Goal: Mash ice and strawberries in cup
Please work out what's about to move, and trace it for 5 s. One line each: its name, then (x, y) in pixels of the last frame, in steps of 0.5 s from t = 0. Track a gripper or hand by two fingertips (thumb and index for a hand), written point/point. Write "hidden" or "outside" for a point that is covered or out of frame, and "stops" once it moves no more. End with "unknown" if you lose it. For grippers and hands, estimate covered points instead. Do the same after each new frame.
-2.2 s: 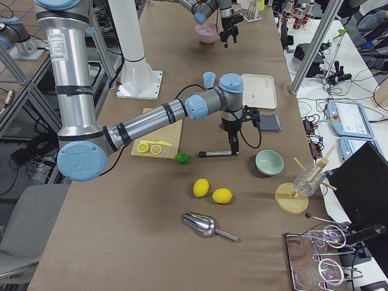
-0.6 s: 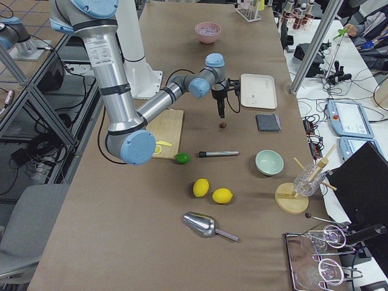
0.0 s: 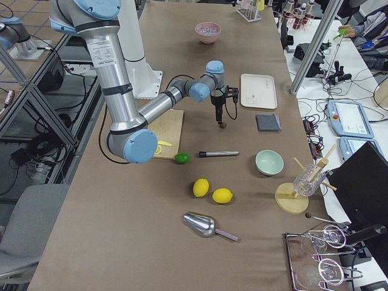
hand on the right: (341, 28)/(339, 32) (342, 30)/(342, 33) (343, 30)/(342, 33) (342, 30)/(341, 33) (340, 31)/(339, 34) (338, 32)/(336, 35) (338, 33)/(336, 36) (339, 33)/(337, 36) (342, 32)/(341, 35) (346, 30)/(344, 34) (350, 29)/(348, 32)
robot's right gripper: (221, 113)/(220, 124) (224, 116)/(223, 127) (227, 119)/(226, 131) (225, 120)/(224, 130) (225, 123)/(224, 129) (227, 120)/(226, 124) (231, 105)/(231, 109) (230, 88)/(230, 92) (224, 75)/(225, 80) (217, 71)/(218, 75) (211, 70)/(212, 74)

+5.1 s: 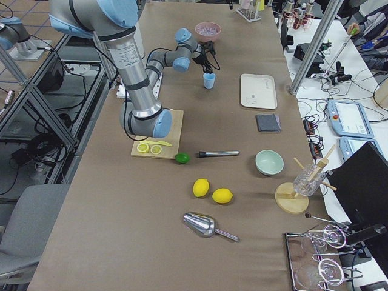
robot's right gripper: (210, 70)/(211, 73) (211, 70)/(212, 74) (213, 72)/(214, 76) (213, 67)/(216, 76) (219, 70)/(223, 81) (231, 82)/(235, 95) (242, 98)/(243, 112) (245, 111)/(244, 124) (242, 113)/(242, 126) (239, 117)/(238, 130) (241, 123)/(240, 135)

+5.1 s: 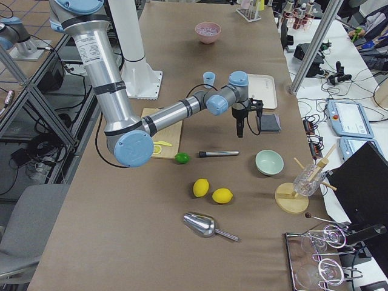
steel muddler with black tip: (219, 154) (219, 154) (219, 154) (219, 154) (219, 154) (219, 153) (220, 151) (225, 143) (236, 125) (246, 106) (251, 84)
robot's right gripper: (242, 125)/(241, 138) (239, 138)/(238, 151) (235, 145)/(235, 159) (231, 145)/(232, 158) (230, 148)/(231, 158) (229, 150)/(230, 159) (230, 151)/(230, 155) (238, 140)/(238, 145) (248, 119)/(250, 123) (258, 97)/(260, 101) (263, 76)/(264, 79)

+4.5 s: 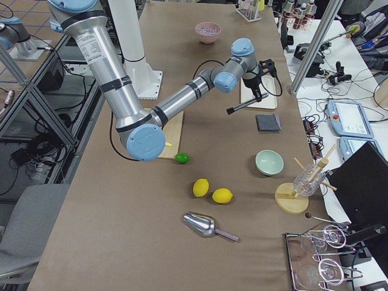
steel muddler with black tip: (247, 104) (251, 82) (244, 74) (236, 68) (228, 62) (223, 61) (219, 60) (215, 60) (213, 61) stops
robot's right gripper: (259, 95)/(261, 99) (263, 73)/(264, 77) (253, 57)/(254, 61) (243, 51)/(244, 54) (232, 52)/(233, 55) (228, 52)/(228, 55) (223, 51)/(223, 55) (219, 52)/(219, 55) (217, 53)/(217, 56) stops

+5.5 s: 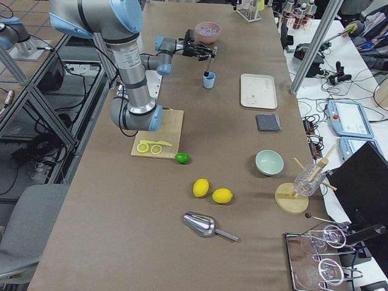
steel muddler with black tip: (211, 62) (211, 64) (211, 65) (212, 65) (212, 66) (214, 62) (216, 59) (216, 62) (216, 65) (222, 65) (229, 65)
robot's right gripper: (215, 54)/(215, 57) (215, 55)/(215, 58) (215, 57)/(216, 59) (217, 58)/(217, 60) (218, 59)/(218, 62) (222, 53)/(222, 56) (223, 51)/(223, 54) (222, 55)/(223, 58) (222, 58)/(222, 61) (222, 58)/(223, 61) (226, 49)/(228, 52)

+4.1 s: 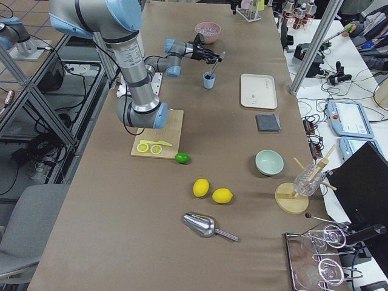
steel muddler with black tip: (216, 65) (224, 65) (231, 65) (239, 81) (245, 110) (238, 133) (233, 143) (227, 148) (224, 151) stops
robot's left gripper: (239, 10)/(234, 16) (239, 10)/(234, 16) (240, 10)/(235, 16) (243, 9)/(238, 15) (245, 8)/(240, 14) (246, 9)/(240, 15) (249, 7)/(243, 14) (249, 7)/(243, 14) (249, 7)/(244, 14) (249, 6)/(244, 14) outside/(245, 1)
robot's right gripper: (221, 59)/(222, 61) (222, 56)/(223, 59) (231, 49)/(233, 52) (253, 71)/(255, 74) (256, 108)/(257, 112) (251, 134)/(251, 139) (242, 143)/(242, 147) (236, 148)/(237, 152) (235, 149)/(236, 154) (240, 141)/(242, 155) (254, 143)/(256, 161)

